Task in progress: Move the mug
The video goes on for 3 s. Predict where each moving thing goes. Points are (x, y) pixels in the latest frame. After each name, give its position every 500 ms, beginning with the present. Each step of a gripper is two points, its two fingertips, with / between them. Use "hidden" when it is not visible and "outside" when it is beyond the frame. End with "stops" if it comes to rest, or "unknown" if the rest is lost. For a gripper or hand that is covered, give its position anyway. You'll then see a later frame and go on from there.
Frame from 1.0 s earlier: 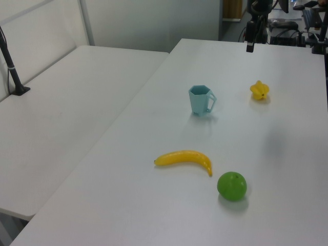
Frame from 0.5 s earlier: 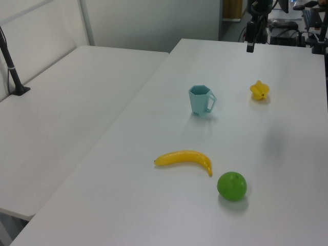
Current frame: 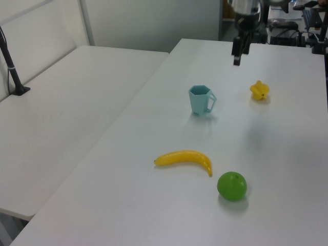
light blue hexagonal mug: (201, 100) (201, 100) (201, 100) (200, 98) (201, 96) (219, 91) (236, 109)
gripper: (245, 57)/(237, 68) (230, 84)/(222, 95) (221, 100)/(214, 108) (213, 105)/(210, 109) (210, 104)/(208, 107) (236, 94)/(233, 97) (252, 114)/(250, 118)

